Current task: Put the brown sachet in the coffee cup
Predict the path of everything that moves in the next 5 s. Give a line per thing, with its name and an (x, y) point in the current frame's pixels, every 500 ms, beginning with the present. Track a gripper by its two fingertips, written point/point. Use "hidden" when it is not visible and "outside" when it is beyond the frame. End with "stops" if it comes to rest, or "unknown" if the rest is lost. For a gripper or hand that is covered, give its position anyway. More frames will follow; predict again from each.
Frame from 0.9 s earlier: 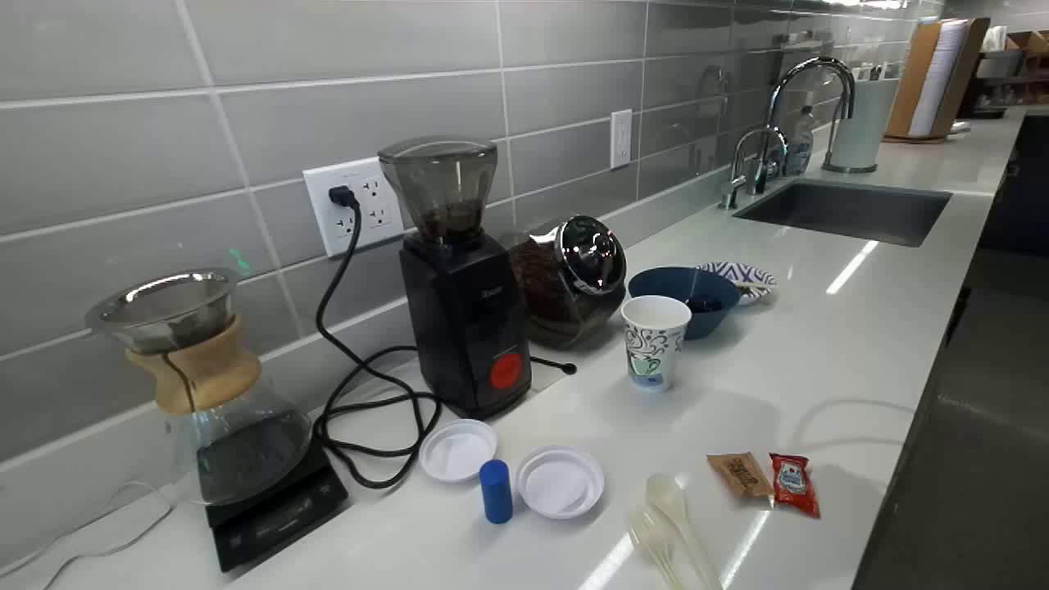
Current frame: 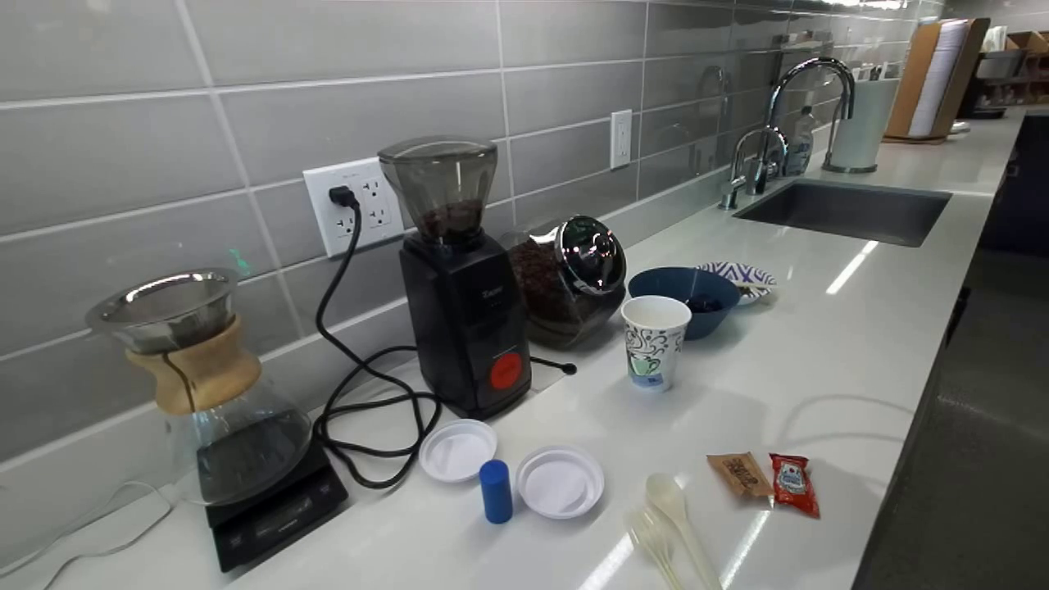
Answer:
brown sachet: (739, 475) (739, 475) (739, 475) (739, 475) (739, 475) (739, 475) (739, 476) (739, 476) (736, 464) (726, 415) (715, 367)
gripper: outside outside/(1025, 339) (965, 408)/(894, 417) (952, 421)/(888, 432) (869, 423)/(802, 429) (819, 449)/(737, 466) (814, 451)/(729, 472) (780, 463)/(715, 482) (750, 475)/(717, 485) (726, 471)/(724, 471) (715, 398)/(712, 399)

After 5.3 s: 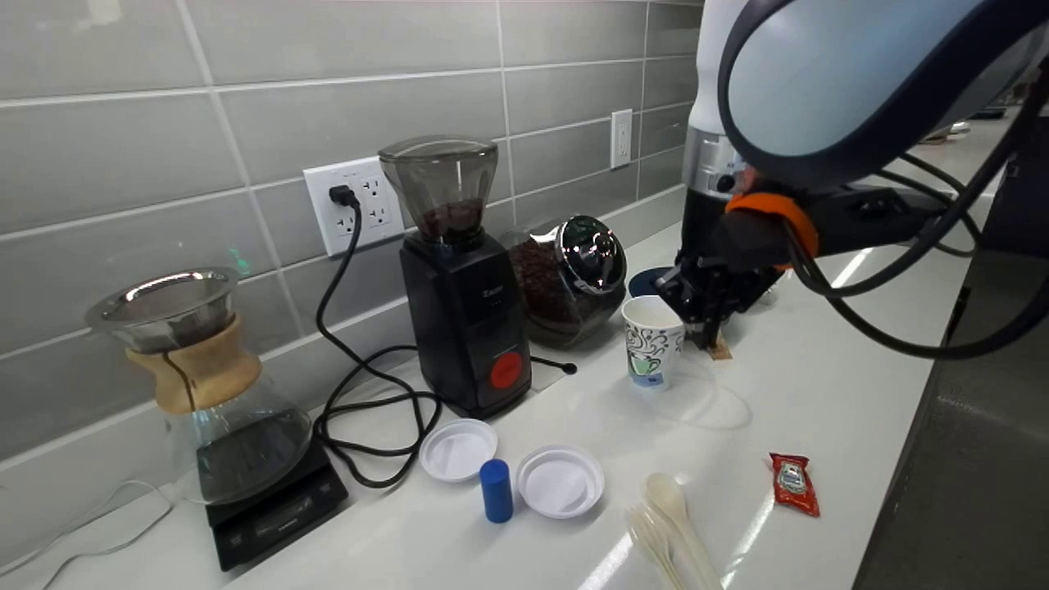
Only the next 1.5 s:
brown sachet: (710, 341) (675, 297) (658, 294) hidden
gripper: (703, 340)/(700, 340) (669, 280)/(666, 281) (653, 293)/(650, 294) (675, 279)/(640, 286)

